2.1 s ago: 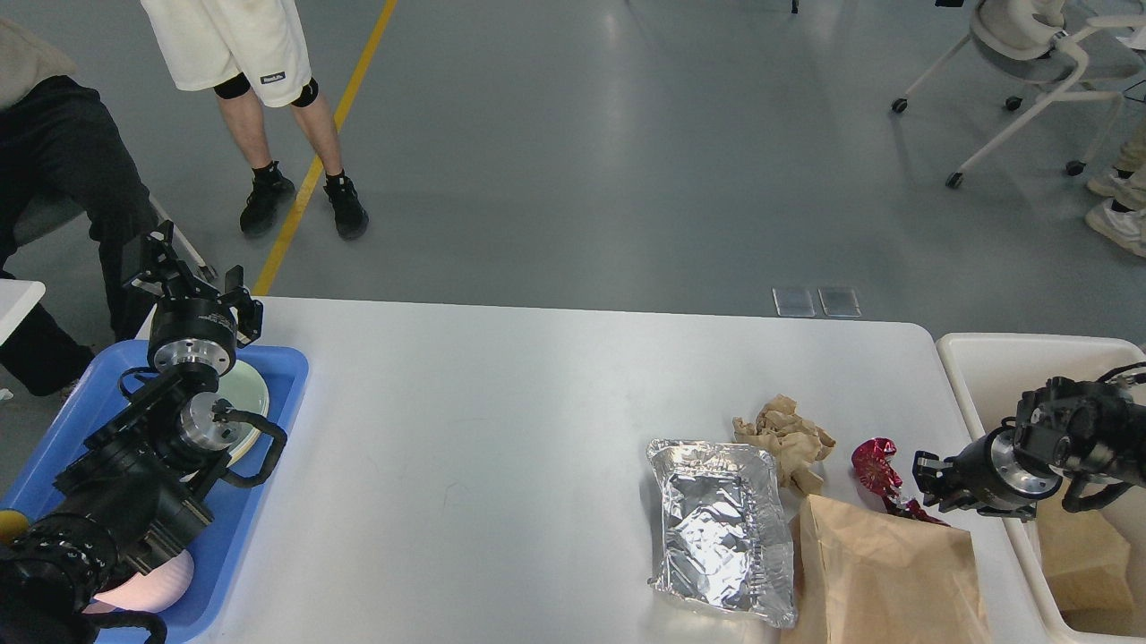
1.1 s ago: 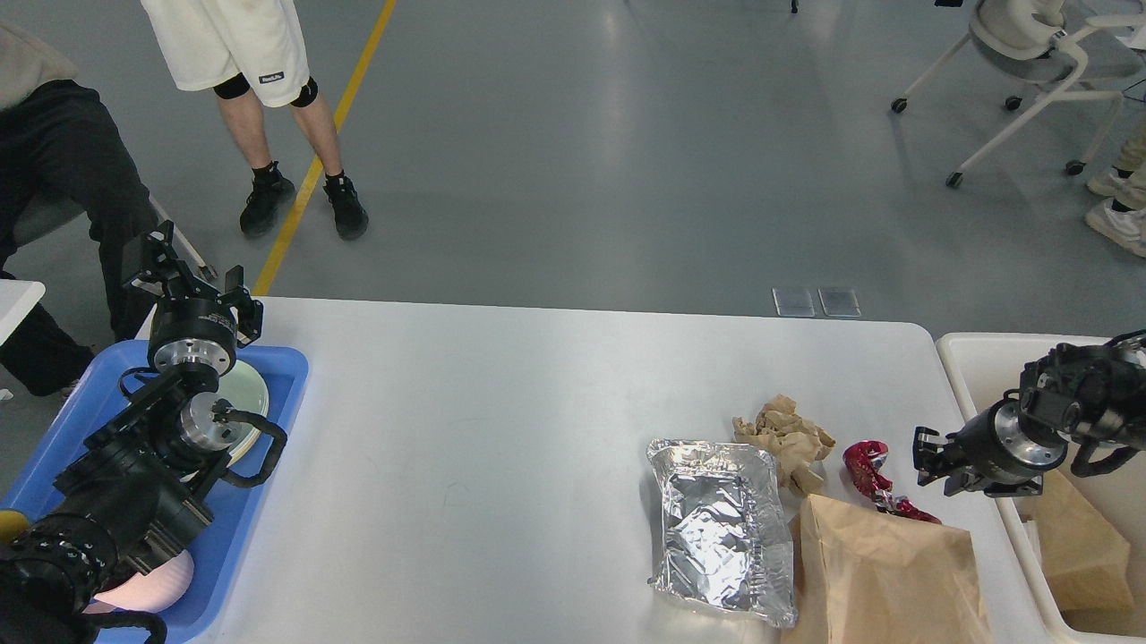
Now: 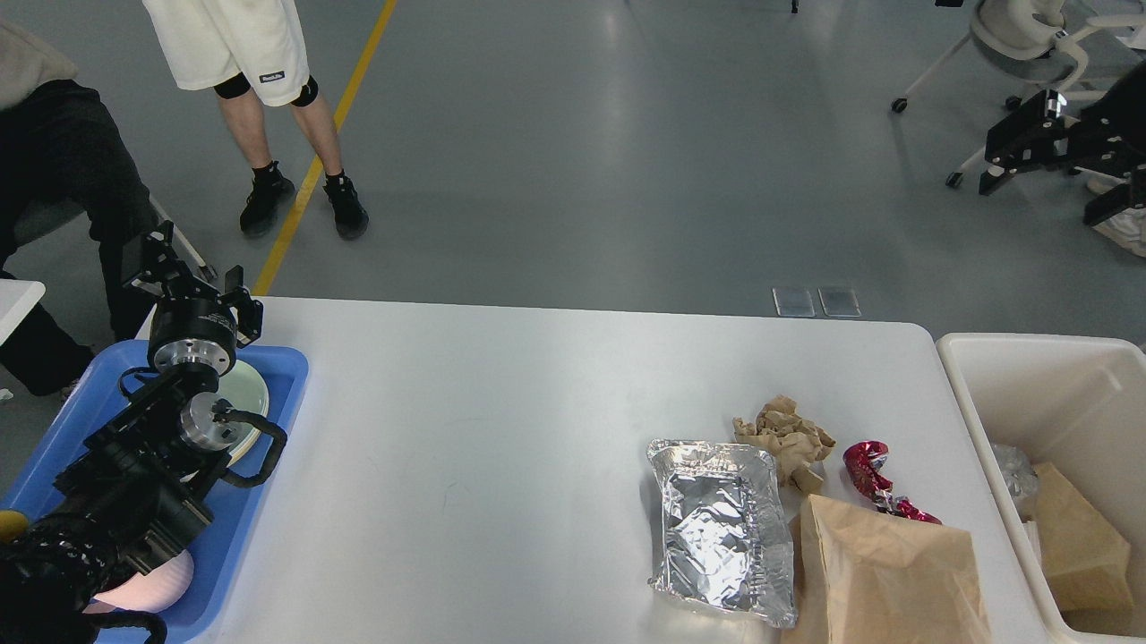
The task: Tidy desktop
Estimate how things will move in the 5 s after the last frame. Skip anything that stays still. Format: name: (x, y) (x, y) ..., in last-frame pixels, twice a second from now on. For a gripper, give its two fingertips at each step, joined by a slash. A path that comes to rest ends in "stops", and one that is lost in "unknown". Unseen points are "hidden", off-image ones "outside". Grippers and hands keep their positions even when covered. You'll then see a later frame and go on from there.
robot's right gripper: (980, 189)/(1076, 215) (932, 163)/(1031, 173) (873, 258)/(962, 241) (818, 398)/(890, 369) (796, 474)/(863, 450) (812, 477)/(876, 457) (844, 468)/(910, 451) (842, 479)/(904, 464) (858, 482)/(887, 478) (870, 477)/(874, 476) (880, 453)/(880, 453)

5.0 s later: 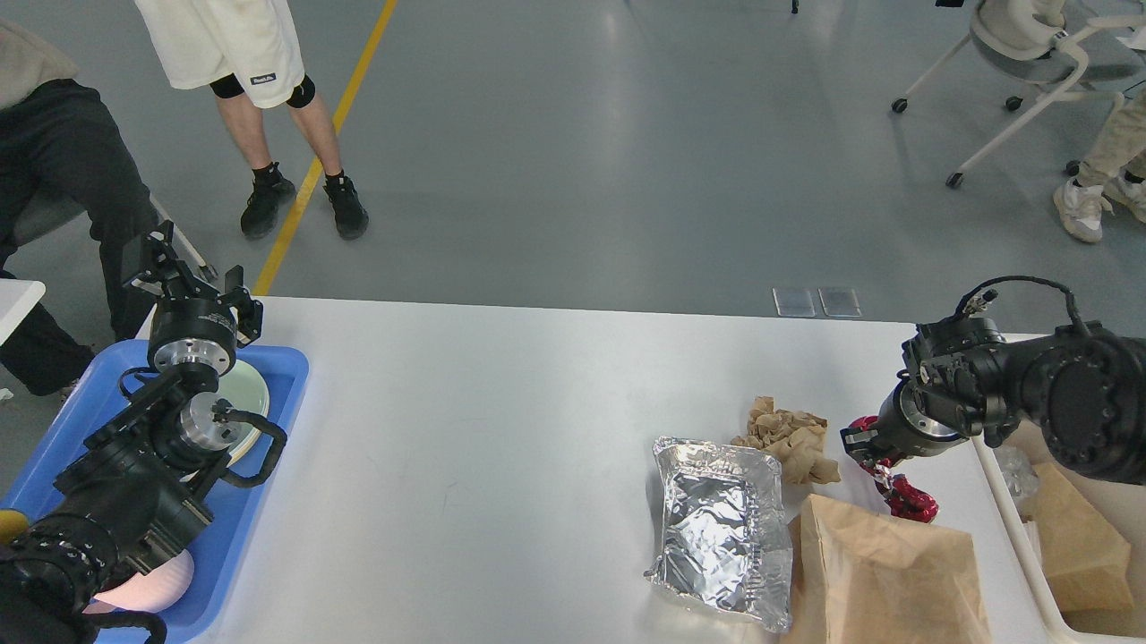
crushed red can: (890, 474) (909, 410) (940, 279) (989, 178) hidden hidden hidden hidden hidden hidden hidden
robot's right gripper: (879, 456)/(879, 456) (889, 388)/(889, 388) (916, 226)/(916, 226) (1007, 143)/(1007, 143) outside outside outside (1141, 393)/outside (1133, 379)/outside outside (1133, 213)/outside

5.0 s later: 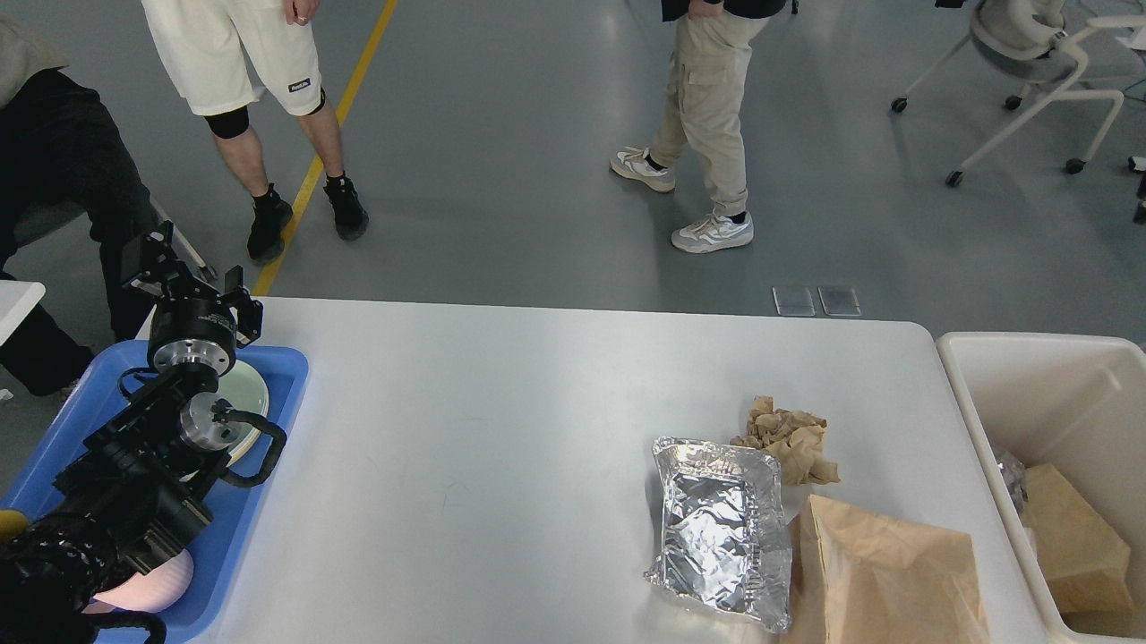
crumpled brown paper: (788, 442) (788, 442) (788, 442) (788, 442) (788, 442) (788, 442) (789, 442) (792, 445) (783, 439) (787, 400) (802, 327)
robot's right gripper: (1132, 209)/outside (956, 176)/(1060, 180) (773, 267)/(857, 249) (730, 370)/(798, 345) (762, 398)/(828, 380) (762, 418)/(826, 402) (767, 433)/(825, 420) (792, 426)/(796, 425) (795, 416)/(795, 416) (802, 393)/(802, 393) (821, 306)/(821, 306)

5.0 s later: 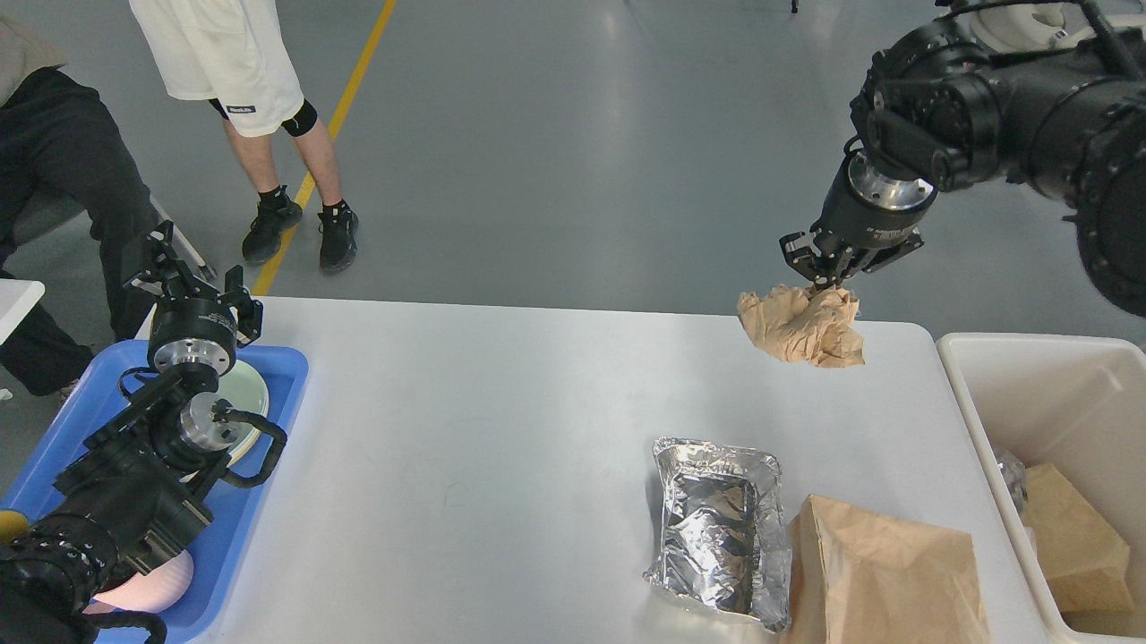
crumpled brown paper: (802, 326) (823, 181) (945, 180) (1113, 278) (1144, 391) (1144, 438) hidden hidden hidden hidden hidden
robot's right gripper: (821, 302)/(821, 302) (840, 111)/(840, 111) (1031, 111)/(1031, 111) outside outside outside outside outside outside (981, 222)/(1077, 231) (805, 292)/(887, 283)

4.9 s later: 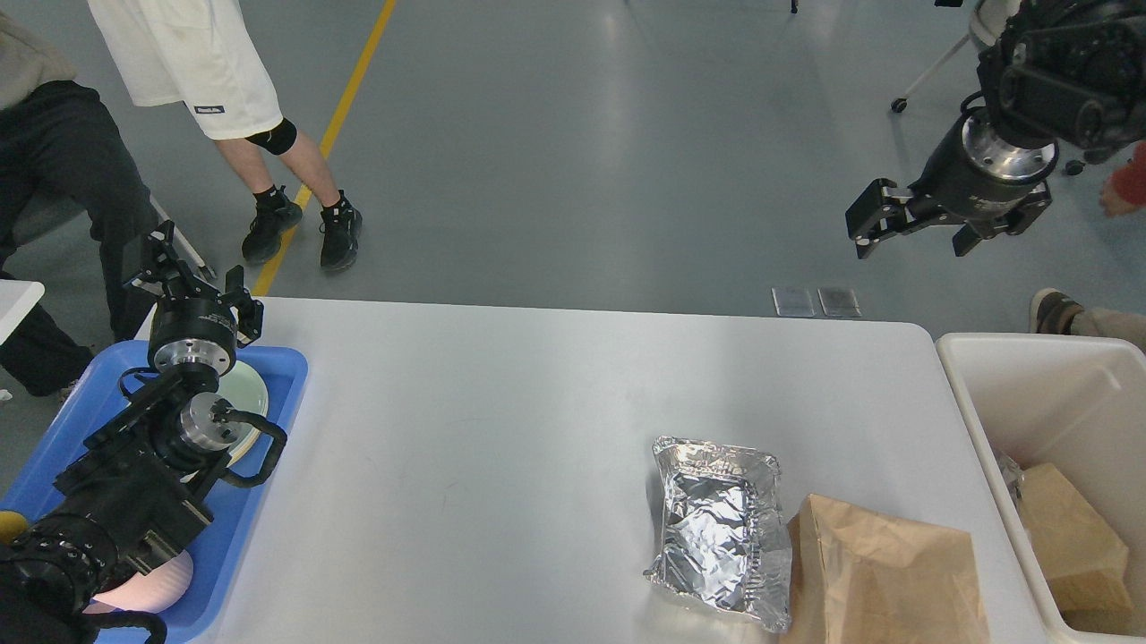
aluminium foil tray: (720, 531) (720, 531) (720, 531) (720, 531) (720, 531) (720, 531) (725, 531) (741, 541) (760, 513) (783, 320) (904, 255)
robot's right gripper: (833, 267)/(919, 260) (760, 396)/(832, 383) (726, 436)/(795, 426) (732, 442)/(799, 440) (735, 475)/(803, 474) (733, 495)/(789, 498) (765, 503)/(768, 504) (774, 506)/(774, 506) (792, 488)/(792, 488) (820, 267)/(820, 267) (888, 106)/(888, 106)

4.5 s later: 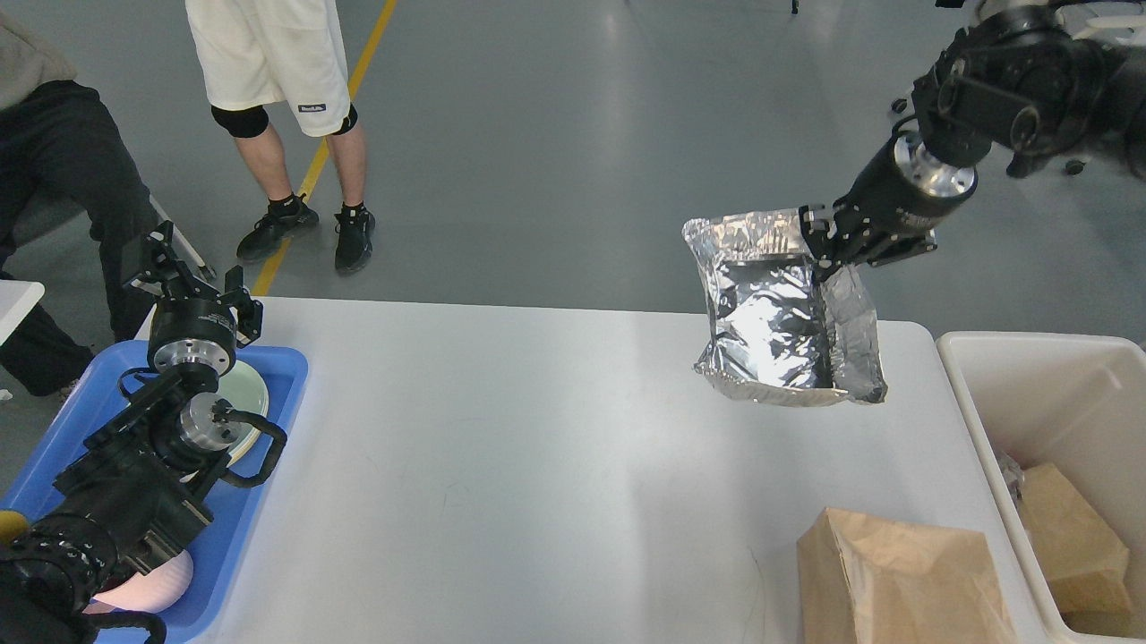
aluminium foil tray: (784, 308) (912, 252) (1039, 197) (1119, 278) (1119, 335) (1136, 411) (1092, 487) (1069, 525) stops
robot's right gripper: (824, 249)/(824, 249) (899, 104)/(899, 104) (1104, 124)/(1104, 124) outside outside outside outside outside outside outside (1010, 155)/(1115, 171)

